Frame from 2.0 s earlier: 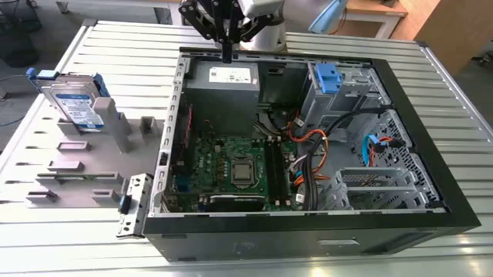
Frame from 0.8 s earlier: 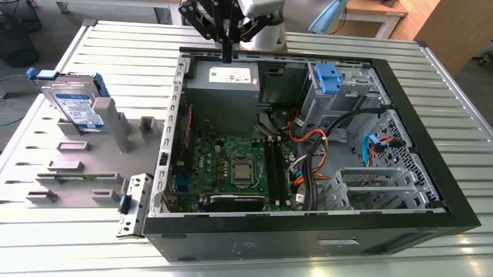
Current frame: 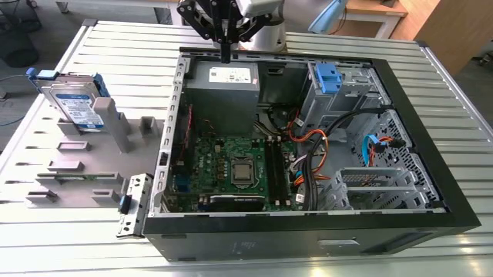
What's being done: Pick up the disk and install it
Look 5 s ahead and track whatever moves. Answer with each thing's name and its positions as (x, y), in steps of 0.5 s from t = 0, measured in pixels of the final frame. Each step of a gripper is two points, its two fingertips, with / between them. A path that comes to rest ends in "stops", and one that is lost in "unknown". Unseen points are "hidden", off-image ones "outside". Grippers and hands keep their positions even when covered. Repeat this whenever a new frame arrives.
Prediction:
black robot gripper: (223, 62)/(228, 62) (222, 62)/(227, 62) (221, 62)/(226, 62) (221, 62)/(225, 62) (220, 62)/(225, 62) (219, 62)/(224, 62) (218, 62)/(223, 62) (217, 62)/(222, 62) (216, 62)/(220, 62) stops

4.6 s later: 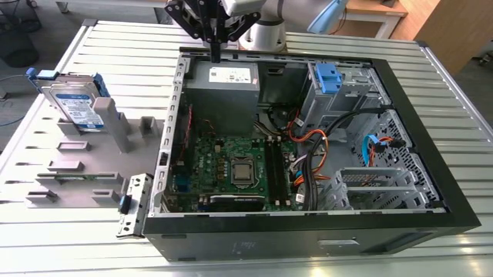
black robot gripper: (213, 62)/(218, 62) (212, 62)/(217, 62) (210, 62)/(215, 62) (209, 62)/(214, 62) (208, 62)/(212, 62) (207, 62)/(211, 62) (206, 62)/(210, 62) (204, 62)/(208, 62) (202, 62)/(207, 62) stops

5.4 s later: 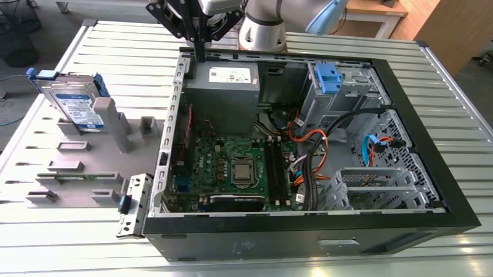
black robot gripper: (198, 62)/(203, 62) (197, 62)/(201, 62) (196, 62)/(200, 62) (196, 62)/(200, 62) (195, 62)/(200, 62) (191, 61)/(195, 61) (186, 61)/(191, 61) (182, 61)/(187, 61) (178, 61)/(183, 61) (174, 61)/(178, 61) (169, 61)/(174, 61)

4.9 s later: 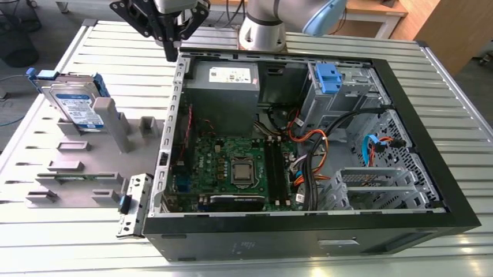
black robot gripper: (170, 61)/(175, 61) (166, 61)/(170, 61) (161, 61)/(166, 61) (157, 61)/(162, 61) (153, 60)/(158, 60) (149, 60)/(154, 60) (146, 60)/(151, 60) (143, 60)/(147, 60) (139, 60)/(143, 60) (135, 60)/(139, 60) (132, 60)/(137, 60)

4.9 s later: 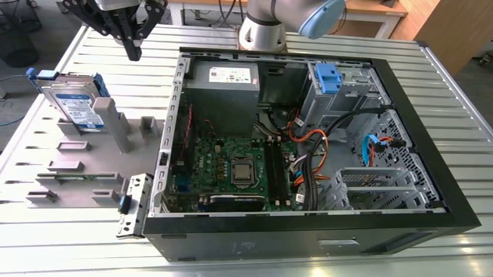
black robot gripper: (132, 60)/(137, 60) (132, 60)/(136, 60) (131, 60)/(135, 60) (130, 60)/(135, 60) (129, 60)/(134, 60) (128, 60)/(132, 60) (126, 59)/(131, 59) (124, 59)/(129, 59) (122, 59)/(126, 59) (119, 59)/(124, 59) (117, 59)/(122, 59)

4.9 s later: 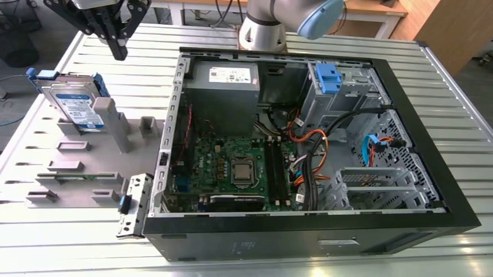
black robot gripper: (118, 59)/(122, 59) (115, 59)/(120, 59) (113, 59)/(118, 59) (110, 59)/(115, 59) (109, 59)/(113, 59) (108, 59)/(112, 59) (107, 59)/(112, 59) (106, 59)/(110, 59) (103, 59)/(107, 59) (100, 59)/(104, 59) (98, 59)/(102, 59)

